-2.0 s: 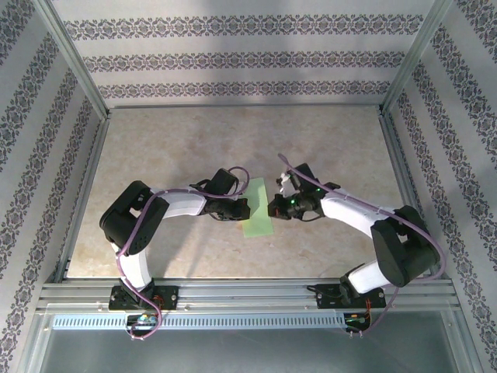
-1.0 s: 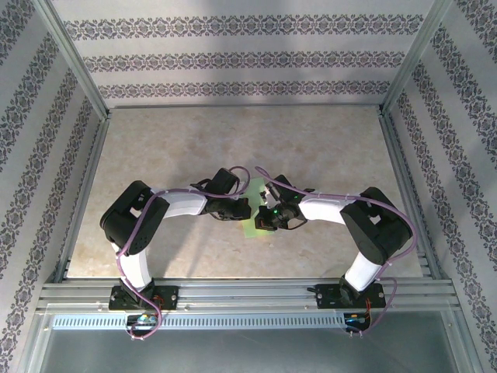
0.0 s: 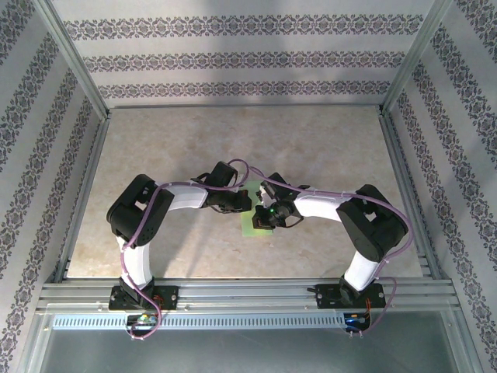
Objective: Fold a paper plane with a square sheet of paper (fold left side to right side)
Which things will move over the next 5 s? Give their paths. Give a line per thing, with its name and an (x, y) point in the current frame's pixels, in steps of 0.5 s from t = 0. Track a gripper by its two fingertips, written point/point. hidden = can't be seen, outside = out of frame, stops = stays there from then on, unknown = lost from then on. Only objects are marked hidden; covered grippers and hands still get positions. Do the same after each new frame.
robot's left gripper: (250, 208)/(251, 208) (250, 204)/(250, 204) (242, 189)/(242, 189) (243, 183)/(243, 183) (239, 167)/(239, 167) (228, 177)/(228, 177) (246, 195)/(246, 195) stops
robot's right gripper: (255, 228)/(255, 228) (255, 226)/(255, 226) (255, 226)/(255, 226) (255, 224)/(255, 224) (255, 222)/(255, 222) (256, 223)/(256, 223) (256, 224)/(257, 224) (253, 223)/(260, 223) (270, 216)/(282, 220) (268, 224)/(278, 229) (267, 224)/(275, 230)

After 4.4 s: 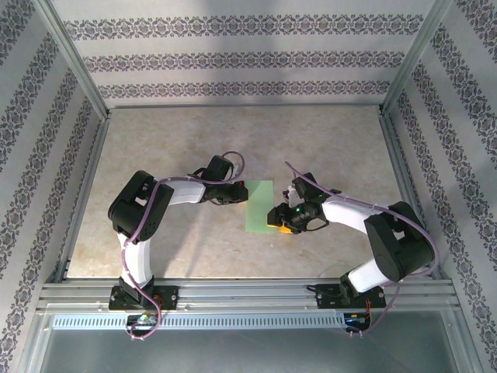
robot's left gripper: (247, 198)/(248, 198) (247, 198)/(248, 198) (247, 198)/(248, 198) (247, 198)/(248, 198) (247, 198)/(248, 198) (246, 199)/(250, 198) (236, 196)/(246, 199) (259, 215)/(272, 230) (269, 216)/(281, 235) (270, 220)/(275, 228) (273, 224)/(273, 225)
robot's right gripper: (268, 224)/(278, 229) (267, 225)/(276, 230) (265, 219)/(272, 224) (266, 213)/(272, 218) (268, 203)/(272, 206) (270, 205)/(270, 205) (271, 205)/(271, 206) (271, 205)/(272, 205) (272, 205)/(272, 205) (272, 205)/(272, 205) (271, 200)/(274, 202)

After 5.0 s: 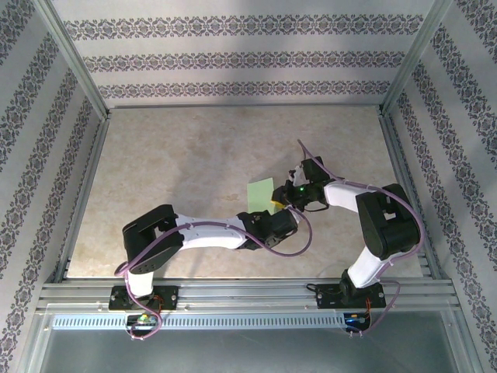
robot's left gripper: (273, 224)/(273, 225) (269, 220)/(269, 221) (267, 218)/(268, 218) (269, 218)/(270, 219) (266, 218)/(267, 218) (258, 214)/(259, 214) (255, 215)/(256, 215) (254, 213)/(254, 213) (255, 211)/(255, 211) (253, 213)/(253, 214) (252, 215)/(252, 215)
robot's right gripper: (271, 201)/(273, 203) (289, 183)/(294, 188) (281, 221)/(281, 221) (270, 232)/(270, 232) stops

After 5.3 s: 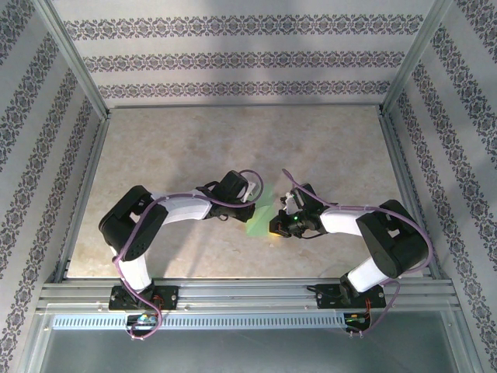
robot's left gripper: (251, 212)/(252, 212) (251, 211)/(251, 211) (251, 211)/(251, 211) (250, 213)/(251, 213) (251, 213)/(251, 213) (251, 213)/(251, 213) (251, 213)/(251, 213) (251, 213)/(251, 213) (250, 211)/(252, 213) (248, 203)/(249, 203) (254, 224)/(254, 224)
robot's right gripper: (269, 231)/(269, 232) (268, 231)/(268, 231) (268, 231)/(268, 232) (268, 231)/(268, 231) (266, 220)/(266, 220) (259, 213)/(259, 213) stops

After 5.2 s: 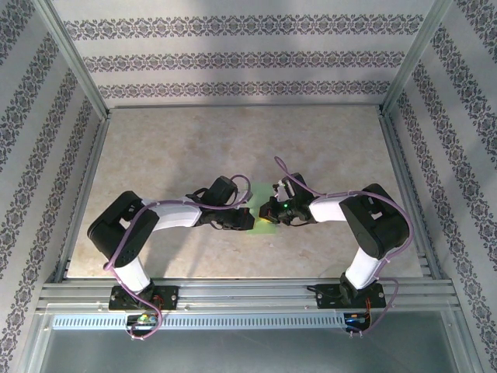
robot's right gripper: (258, 217)/(259, 217) (258, 217)/(259, 217) (258, 217)/(259, 217) (259, 217)/(259, 217) (255, 218)/(255, 218) (255, 221)/(255, 222) (264, 214)/(265, 214) (276, 206)/(276, 206) (277, 198)/(277, 198) (264, 212)/(264, 213) (264, 213)/(264, 213)

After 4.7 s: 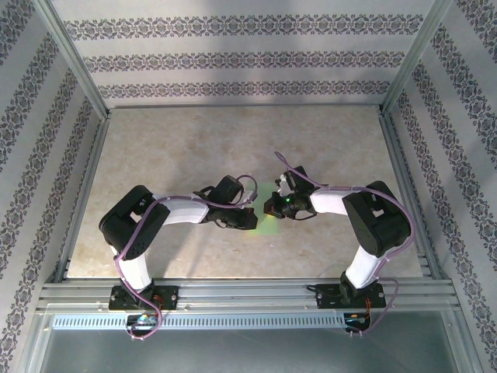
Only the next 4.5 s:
robot's left gripper: (257, 227)/(257, 227) (259, 225)/(259, 225) (257, 229)/(257, 229) (256, 230)/(256, 231) (255, 233)/(256, 233) (254, 236)/(254, 236) (255, 231)/(256, 231) (261, 227)/(262, 228) (259, 228)/(259, 229) (249, 239)/(249, 239)

